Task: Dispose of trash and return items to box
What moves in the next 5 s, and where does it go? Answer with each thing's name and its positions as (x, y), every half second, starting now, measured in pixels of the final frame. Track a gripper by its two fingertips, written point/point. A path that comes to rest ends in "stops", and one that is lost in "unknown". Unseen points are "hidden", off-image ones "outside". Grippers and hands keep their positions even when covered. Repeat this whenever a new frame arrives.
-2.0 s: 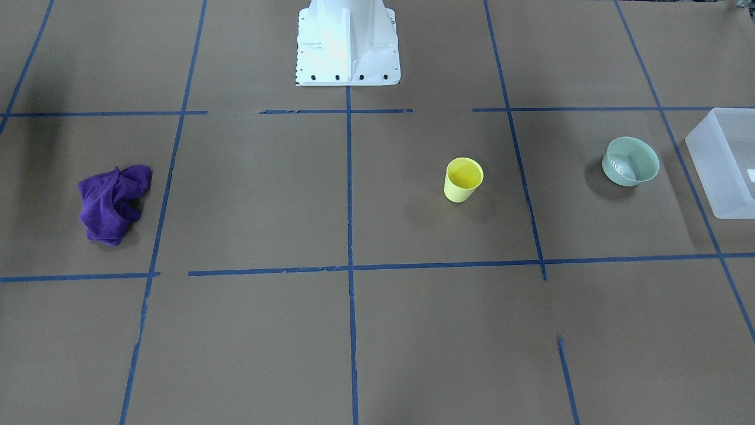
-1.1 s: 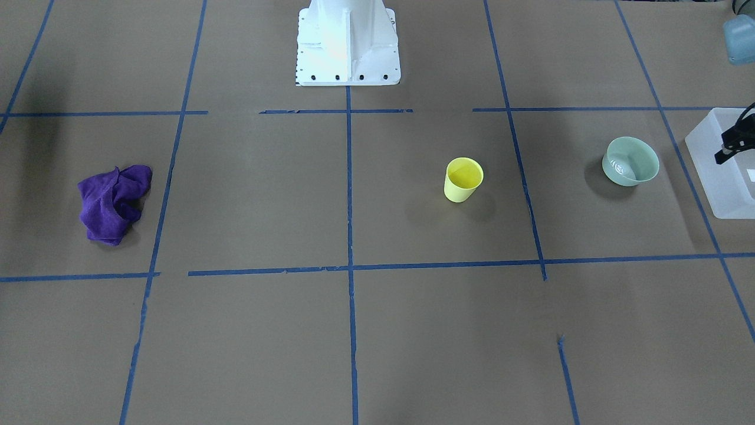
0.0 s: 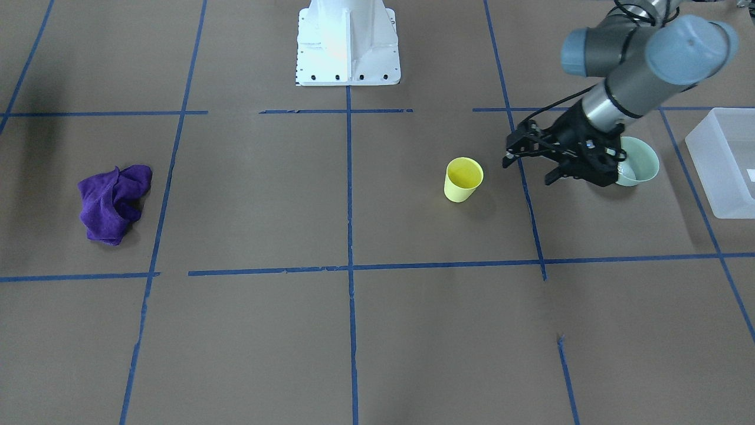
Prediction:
yellow cup: (462, 179) (462, 179) (467, 179) (482, 177) (498, 175) (626, 175) (754, 176) hidden (750, 179) (738, 184) (734, 187)
robot's left gripper: (513, 180)/(474, 165) (511, 181)/(473, 170) (495, 182)/(461, 171) (478, 178)/(467, 175) (520, 177)/(519, 177) (658, 182)/(657, 181) outside outside outside outside outside

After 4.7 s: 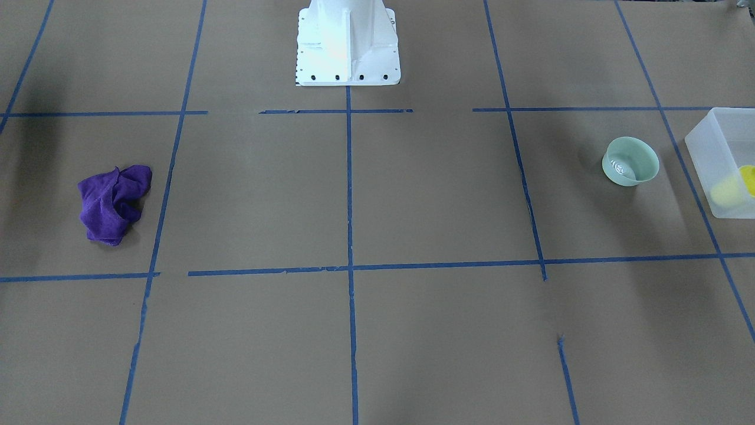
purple cloth: (113, 203) (113, 203) (113, 203) (113, 203) (114, 205) (103, 207) (51, 204) (11, 198) hidden hidden hidden
robot's left gripper: outside outside outside outside/(729, 146) outside/(720, 148) outside/(714, 148) (744, 165)/(698, 151) (724, 176)/(680, 163) (706, 172)/(665, 158) (687, 172)/(649, 156) (676, 177)/(640, 161)
robot's right gripper: outside outside outside (56, 163)/(11, 176) (122, 192)/(81, 197) (98, 205)/(81, 207) outside outside outside outside outside

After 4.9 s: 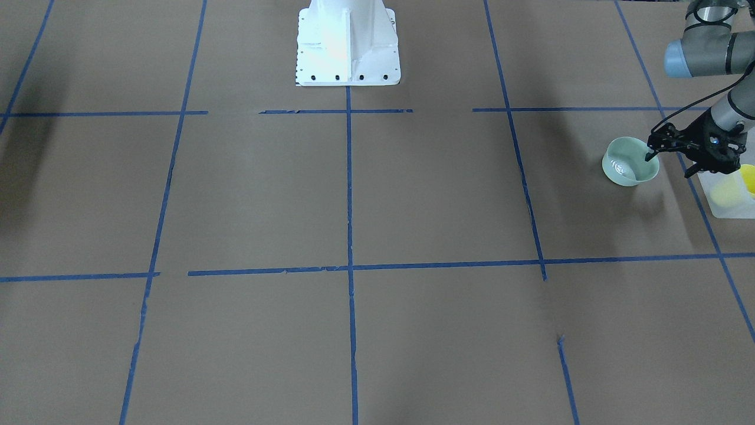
robot's left gripper: (681, 176)/(645, 160) (660, 178)/(634, 166) (646, 171)/(645, 171) (740, 157)/(738, 157) outside outside outside outside outside (738, 178)/(694, 166) (722, 176)/(678, 162)
robot's right gripper: outside outside outside outside (1, 173)/outside (0, 172)/outside (0, 171)/outside (4, 171)/outside outside outside outside

